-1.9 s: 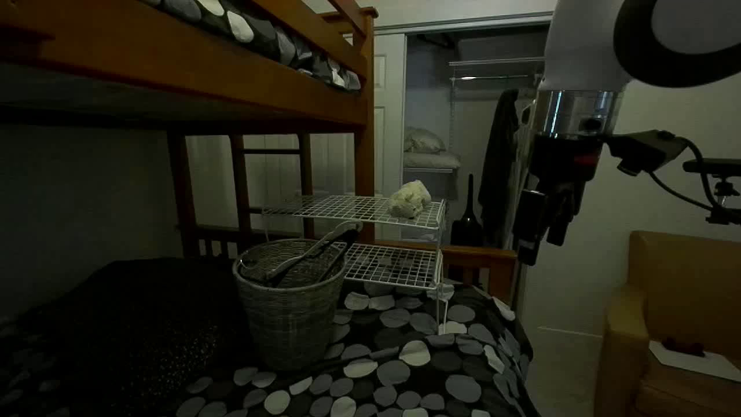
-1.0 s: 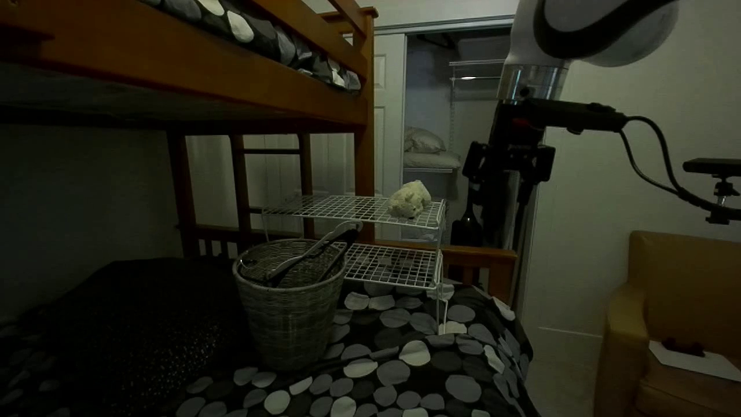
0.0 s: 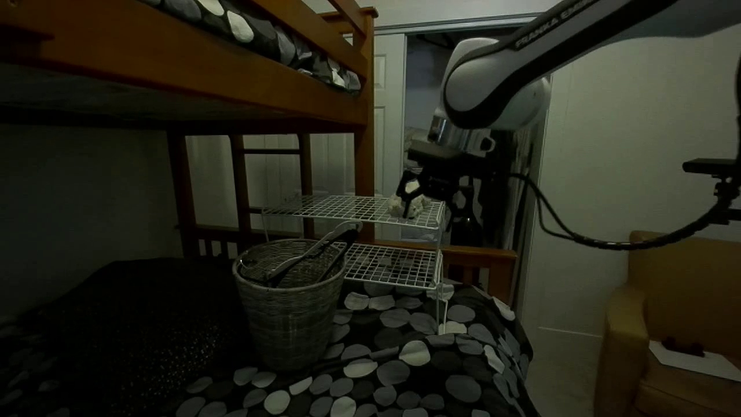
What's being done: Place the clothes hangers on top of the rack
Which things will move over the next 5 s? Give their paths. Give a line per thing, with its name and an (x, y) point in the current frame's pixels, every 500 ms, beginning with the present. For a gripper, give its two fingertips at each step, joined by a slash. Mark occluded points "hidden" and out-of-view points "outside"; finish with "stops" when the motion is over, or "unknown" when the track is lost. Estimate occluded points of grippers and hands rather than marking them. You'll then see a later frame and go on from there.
gripper: (447, 230)/(408, 218) (391, 224)/(360, 207) (388, 213)/(359, 194) (382, 210)/(360, 186) (359, 244)/(342, 218) (340, 246)/(329, 221) (327, 248)/(323, 239) (339, 235)/(336, 230) (341, 229)/(333, 213) (354, 234)/(342, 208) (341, 243)/(334, 222)

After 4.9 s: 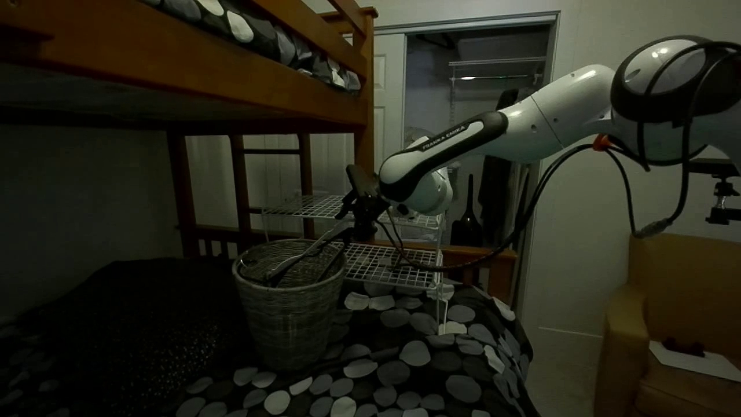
black clothes hanger: (303, 276) (302, 275) (302, 275) (302, 275) (302, 275) (302, 275) (302, 275) (302, 275) (300, 275) (298, 273) (294, 251)
white clothes hanger: (301, 270) (300, 271) (300, 271) (300, 271) (300, 271) (300, 271) (300, 271) (300, 271) (299, 272) (297, 269) (292, 248)
gripper: (345, 243)/(337, 220) (319, 233)/(315, 225) (313, 192)/(313, 192) (337, 224)/(328, 211) (358, 236)/(339, 213) (362, 239)/(342, 217) (351, 230)/(331, 209) (351, 237)/(333, 218) (345, 246)/(336, 236) (330, 235)/(329, 234) (332, 221)/(330, 219)

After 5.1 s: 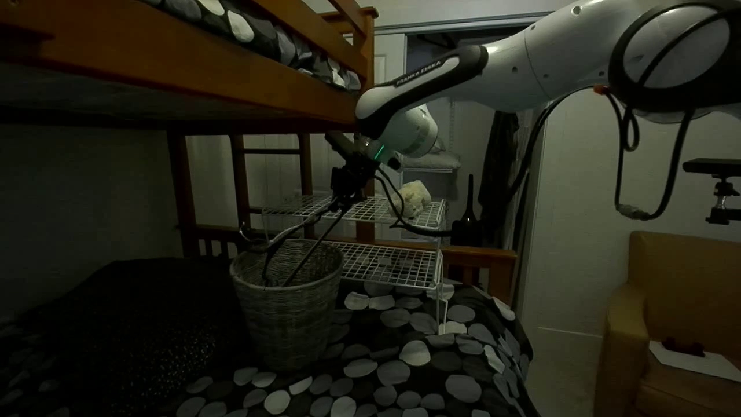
black clothes hanger: (293, 244) (293, 218) (323, 181) (346, 172) (366, 168) (370, 169) (354, 175) (339, 182) (336, 192) (341, 206) (342, 208)
white clothes hanger: (291, 241) (293, 214) (323, 179) (346, 170) (366, 167) (371, 168) (356, 174) (341, 181) (339, 191) (342, 204) (343, 206)
gripper: (334, 211)/(332, 209) (344, 182)/(342, 179) (376, 157)/(375, 154) (394, 131)/(393, 128) (410, 164)/(410, 161) (412, 137)/(412, 135) (386, 144)/(386, 141) (367, 161)/(366, 158) (369, 178)/(368, 176) (371, 194)/(369, 182) (362, 207)/(362, 180)

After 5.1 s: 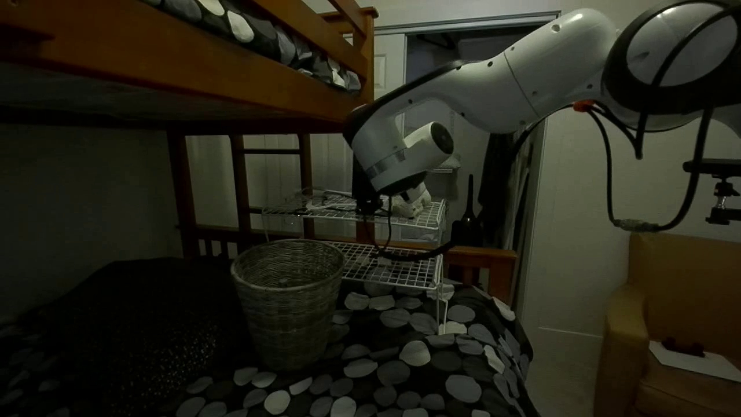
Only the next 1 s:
gripper: (360, 206)/(360, 178) (333, 185)/(332, 156) (350, 207)/(335, 175)

